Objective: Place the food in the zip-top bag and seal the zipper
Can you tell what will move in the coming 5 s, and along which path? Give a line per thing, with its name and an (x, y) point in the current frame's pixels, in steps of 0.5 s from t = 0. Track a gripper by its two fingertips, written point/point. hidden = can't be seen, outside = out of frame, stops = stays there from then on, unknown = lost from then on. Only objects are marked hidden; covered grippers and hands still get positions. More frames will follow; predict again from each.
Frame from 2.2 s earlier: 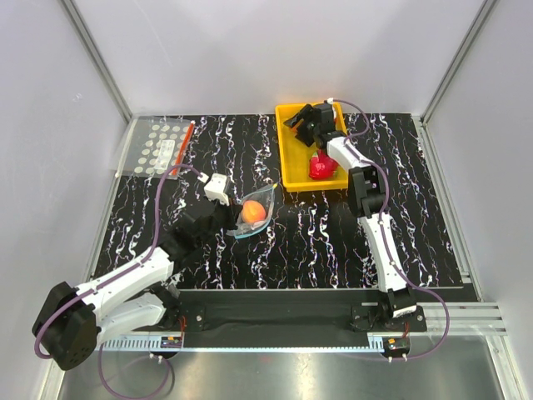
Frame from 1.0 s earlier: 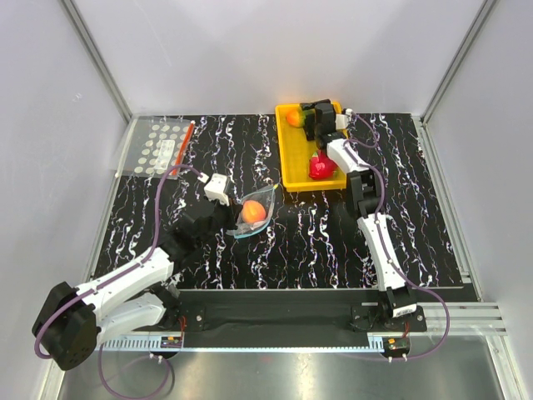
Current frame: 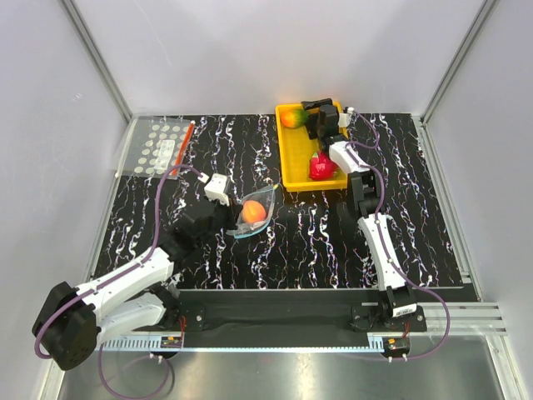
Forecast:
clear zip-top bag with blue zipper: (254, 212) (254, 212) (254, 212) (254, 212) (254, 212) (258, 207) (262, 216) (262, 226) (257, 235) stops
orange peach: (253, 212) (253, 212) (253, 212) (253, 212) (254, 212) (259, 207) (261, 217) hidden (261, 231) stops
green and orange mango: (294, 118) (293, 117) (293, 121) (296, 109) (297, 137) (280, 190) (269, 212) (268, 225) (266, 239) (267, 244) (268, 243)
robot's left gripper: (241, 206)/(241, 206) (242, 206)/(242, 206) (242, 206)/(242, 206) (241, 205)/(241, 205) (241, 205)/(241, 205) (246, 204)/(246, 204) (257, 203)/(257, 203) (262, 216)/(262, 216) (263, 223)/(263, 223) stops
robot's right gripper: (302, 103)/(306, 123) (298, 107)/(301, 120) (299, 114)/(302, 126) (300, 101)/(306, 111) (297, 127)/(309, 132) (276, 192)/(290, 191) (266, 206)/(282, 205) (266, 220)/(282, 221) (262, 237)/(278, 242) (260, 231)/(276, 234) (262, 233)/(286, 237)

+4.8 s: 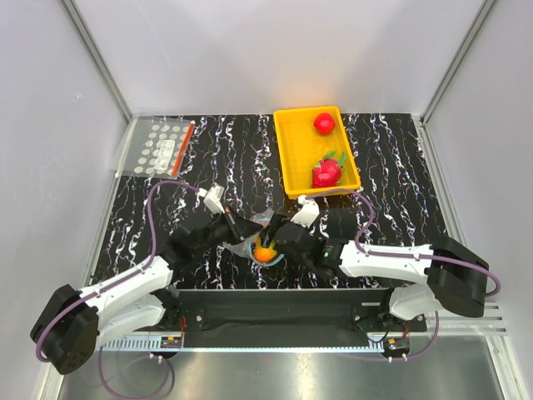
clear zip-top bag with blue zipper: (255, 238) (256, 237) (257, 236) (257, 236) (259, 235) (261, 237) (268, 240) (260, 237) (247, 225) stops
orange peach: (261, 231) (261, 231) (261, 231) (260, 231) (263, 229) hidden (282, 243) (271, 236) (249, 219) stops
green and orange mango: (267, 244) (269, 242) (268, 242) (267, 242) (265, 238) (261, 240) (260, 248) (249, 248) (234, 237) (242, 239) (242, 240)
robot's left gripper: (262, 226)/(262, 226) (260, 225)/(260, 225) (259, 225)/(259, 225) (258, 226)/(258, 226) (257, 224)/(257, 224) (273, 228)/(273, 228) (261, 222)/(261, 222) (253, 225)/(253, 225) (243, 215)/(243, 215) (245, 216)/(245, 216) (247, 220)/(247, 220)
robot's right gripper: (261, 233)/(282, 237) (268, 229)/(283, 232) (280, 244)/(292, 246) (280, 250)/(289, 251) (273, 239)/(273, 239) (272, 236)/(272, 236) (277, 224)/(277, 224) (280, 237)/(281, 237) (276, 231)/(296, 232) (303, 167)/(329, 175) (311, 122)/(334, 132)

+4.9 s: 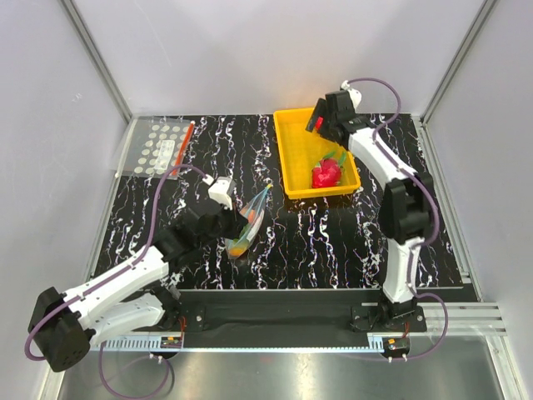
clear zip-top bag with blue zipper: (247, 225) (248, 226) (250, 227) (250, 227) (251, 227) (251, 227) (249, 227) (252, 229) (259, 231) (269, 241) (266, 238)
orange peach: (249, 217) (250, 218) (253, 220) (253, 220) (254, 221) (254, 221) (253, 221) (256, 221) (263, 222) (280, 238) (273, 229)
green and orange mango: (242, 240) (242, 241) (242, 241) (242, 241) (243, 242) (243, 242) (242, 242) (245, 243) (252, 246) (262, 251) (260, 251)
round red apple: (325, 123) (326, 124) (328, 120) (331, 117) (331, 115) (324, 109) (312, 136) (300, 179) (290, 213) (280, 223) (279, 225)
robot's left gripper: (247, 220)/(247, 220) (250, 223)/(250, 223) (249, 222)/(249, 222) (249, 222)/(249, 222) (249, 222)/(249, 222) (248, 221)/(248, 221) (247, 223)/(247, 223) (253, 225)/(253, 225) (265, 227)/(265, 227) stops
robot's right gripper: (312, 127)/(336, 137) (320, 128)/(338, 143) (317, 118)/(331, 136) (324, 111)/(336, 130) (327, 112)/(336, 126) (317, 109)/(332, 120) (304, 140)/(323, 141) (298, 190)/(315, 183) (289, 225)/(301, 214) (277, 235)/(288, 225) (273, 236)/(290, 228)

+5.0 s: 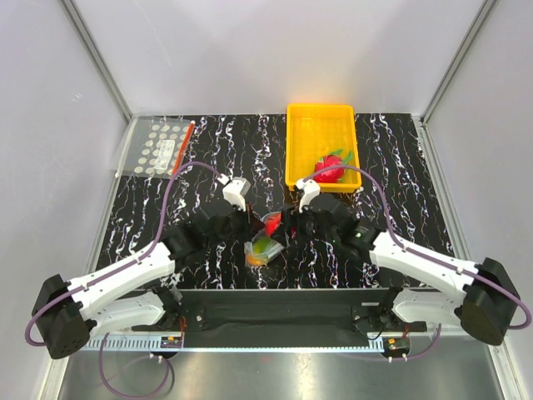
clear zip-top bag with blue zipper: (266, 238) (264, 233) (268, 234) (265, 238) (264, 238) (264, 237) (263, 236) (262, 233) (260, 229) (263, 233) (265, 238)
orange peach: (274, 230) (264, 218) (270, 218) hidden hidden hidden hidden hidden hidden hidden hidden
green and orange mango: (260, 251) (257, 247) (264, 251) (263, 253) (260, 252) (259, 253) (259, 253) (260, 252) (261, 250) (266, 254) (269, 259)
round red apple: (279, 225) (277, 221) (276, 222) (271, 226) (268, 226) (267, 225) (266, 225) stops
robot's left gripper: (263, 224)/(263, 224) (266, 226)/(266, 226) (265, 227)/(265, 227) (259, 227)/(259, 227) (256, 227)/(256, 227) (255, 228)/(255, 228) (254, 229)/(254, 229) (253, 229)/(253, 229) (250, 220)/(250, 220) (249, 219)/(249, 219) (254, 230)/(254, 230)
robot's right gripper: (273, 236)/(290, 228) (269, 226)/(290, 223) (267, 225)/(289, 222) (258, 229)/(283, 225) (262, 225)/(283, 221) (276, 223)/(287, 222) (280, 232)/(287, 231) (281, 233)/(281, 233) (272, 220)/(272, 220) (266, 218)/(266, 218) (266, 221)/(266, 221)

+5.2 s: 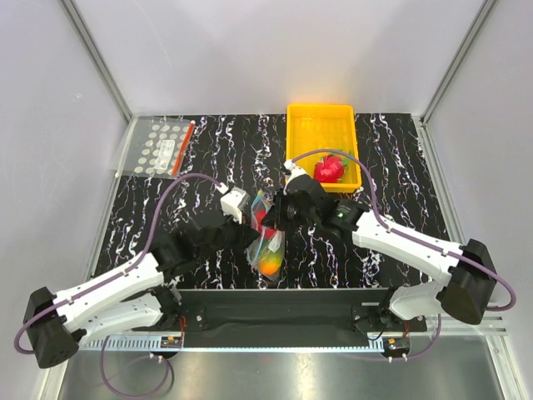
clear zip-top bag with blue zipper: (266, 238) (269, 241) (272, 241) (269, 241) (261, 235) (258, 233) (263, 230) (271, 228) (274, 234) stops
orange peach: hidden hidden hidden (273, 231) (273, 229) (274, 228) (280, 225) (287, 223) (294, 231) (297, 235) (297, 238)
green and orange mango: (271, 260) (275, 261) (277, 262) (275, 262) (266, 256) (263, 254) (264, 249) (266, 244) (267, 249) stops
round red apple: (266, 223) (268, 230) (270, 230) (268, 228) (260, 224) (258, 223) (264, 220) (272, 219) (275, 228) stops
robot's left gripper: (258, 233)/(259, 234) (259, 238)/(261, 239) (260, 239)/(264, 241) (257, 238)/(260, 240) (242, 214)/(245, 216) (249, 202)/(251, 203) (260, 196)/(260, 196) (281, 203)/(281, 203) (284, 210)/(284, 210) (281, 206)/(283, 212) (293, 184)/(299, 197)
robot's right gripper: (262, 223)/(264, 223) (254, 224)/(270, 224) (261, 227)/(276, 227) (264, 214)/(282, 210) (283, 197)/(292, 194) (287, 200)/(293, 195) (289, 203)/(292, 200) (299, 213)/(310, 202) (299, 212)/(305, 205) (300, 215)/(300, 215) (302, 219)/(302, 219)

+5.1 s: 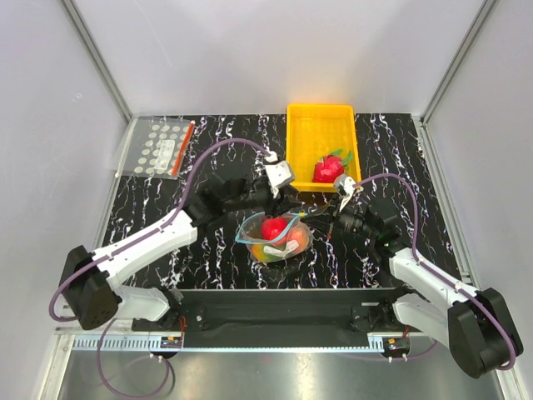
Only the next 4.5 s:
clear zip-top bag with blue zipper: (275, 238) (275, 238) (275, 238) (275, 237) (282, 234) (295, 229) (313, 223) (319, 222) (316, 218) (310, 206)
orange peach: (297, 238) (297, 238) (297, 238) (296, 237) (302, 233) (313, 227) (329, 223) (335, 225) (332, 225) (327, 218)
green and orange mango: (267, 252) (267, 252) (267, 252) (267, 251) (272, 248) (283, 242) (297, 236) (303, 234) (302, 231) (300, 221)
round red apple: (274, 230) (274, 230) (274, 230) (274, 229) (281, 228) (295, 225) (313, 220) (320, 218) (316, 213) (312, 200)
robot's left gripper: (296, 192)/(300, 202) (300, 206)/(303, 215) (301, 210)/(303, 216) (303, 214)/(303, 214) (300, 212)/(300, 212) (290, 217)/(290, 217) (288, 219)/(288, 219) (286, 220)/(286, 220) (282, 209)/(282, 209) (251, 194)/(274, 210)
robot's right gripper: (302, 219)/(302, 219) (302, 219)/(302, 219) (302, 220)/(302, 220) (302, 219)/(302, 219) (309, 212)/(309, 212) (325, 205)/(325, 205) (348, 203)/(348, 203) (356, 202)/(356, 202) (354, 203)/(355, 203) (357, 195)/(384, 202)

